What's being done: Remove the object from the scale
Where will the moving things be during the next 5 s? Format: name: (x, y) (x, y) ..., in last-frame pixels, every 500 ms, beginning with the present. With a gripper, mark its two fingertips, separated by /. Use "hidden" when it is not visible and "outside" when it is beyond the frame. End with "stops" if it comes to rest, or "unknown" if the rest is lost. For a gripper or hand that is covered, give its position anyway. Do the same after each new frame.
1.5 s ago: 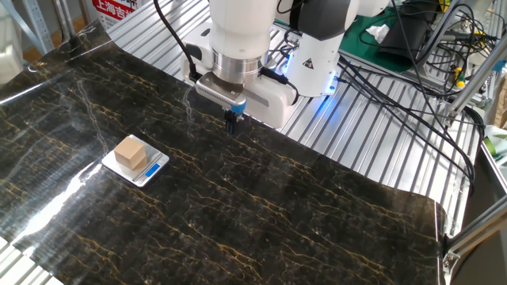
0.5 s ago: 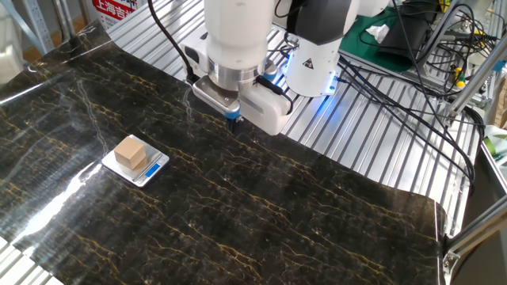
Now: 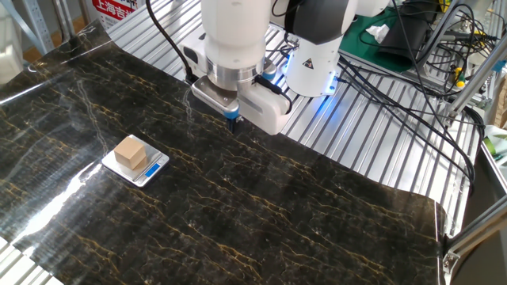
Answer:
gripper: (233, 129)/(233, 129) (234, 129)/(234, 129) (234, 130)/(234, 130) (235, 132)/(235, 132) (234, 136)/(234, 136) (223, 146)/(223, 146) (212, 150)/(212, 150) (211, 153)/(211, 153) (209, 159)/(209, 159) (210, 158)/(210, 158) (204, 160)/(204, 160)

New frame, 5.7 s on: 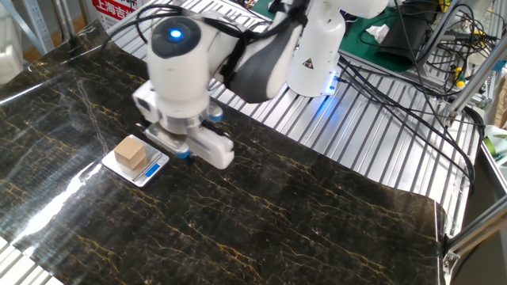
gripper: (188, 162)/(188, 162) (178, 161)/(178, 161) (157, 157)/(157, 157) (137, 153)/(137, 153) (138, 154)/(138, 154) (138, 154)/(138, 154) (122, 146)/(122, 146) (114, 141)/(114, 141) (123, 144)/(123, 144) (124, 147)/(124, 147) (128, 146)/(128, 146)

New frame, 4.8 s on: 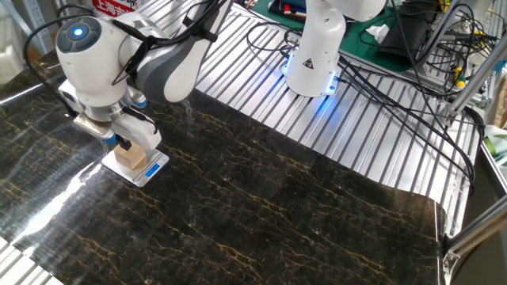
gripper: (127, 147)/(127, 147) (128, 147)/(128, 147) (128, 148)/(128, 148) (128, 148)/(128, 148) (128, 148)/(128, 148) (128, 148)/(128, 148) (114, 141)/(142, 157) (115, 143)/(143, 159) (117, 145)/(145, 161) stops

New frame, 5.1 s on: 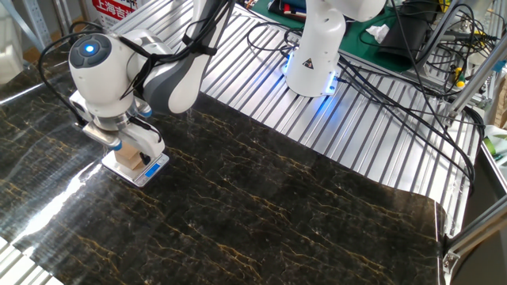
wooden cube: (130, 153) (130, 153) (130, 153) (130, 153) (130, 152) (130, 149) (139, 150) (150, 159) (161, 167) (171, 168) (172, 168)
gripper: (119, 146)/(146, 161) (118, 146)/(146, 161) (118, 146)/(146, 161) (118, 146)/(146, 161) (125, 149)/(140, 157) (126, 144)/(141, 152) (137, 146)/(152, 155) (147, 156)/(162, 165) (156, 162)/(172, 171) (165, 162)/(181, 171) (168, 162)/(184, 171)

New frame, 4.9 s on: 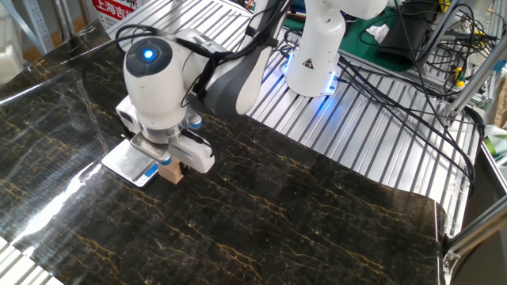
wooden cube: (172, 168) (174, 168) (174, 168) (189, 176) (193, 181) (193, 184) (191, 187) stops
gripper: (167, 162)/(183, 171) (168, 161)/(185, 170) (168, 163)/(186, 171) (184, 170)/(201, 179) (187, 175)/(203, 184) (186, 179)/(203, 188) (185, 181)/(202, 190) (184, 184)/(200, 193) stops

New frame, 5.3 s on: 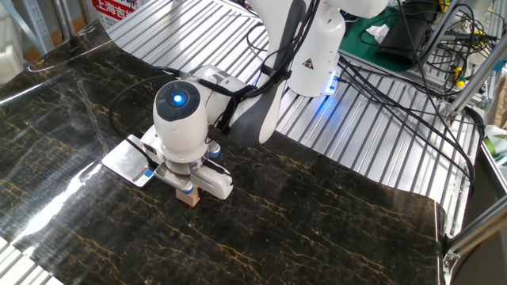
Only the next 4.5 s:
gripper: (184, 185)/(200, 194) (184, 185)/(200, 194) (177, 182)/(206, 198) (177, 182)/(207, 197) (177, 182)/(207, 197) (175, 177)/(206, 193) (171, 174)/(203, 191) (168, 169)/(201, 186) (167, 161)/(201, 177) (166, 148)/(200, 164)

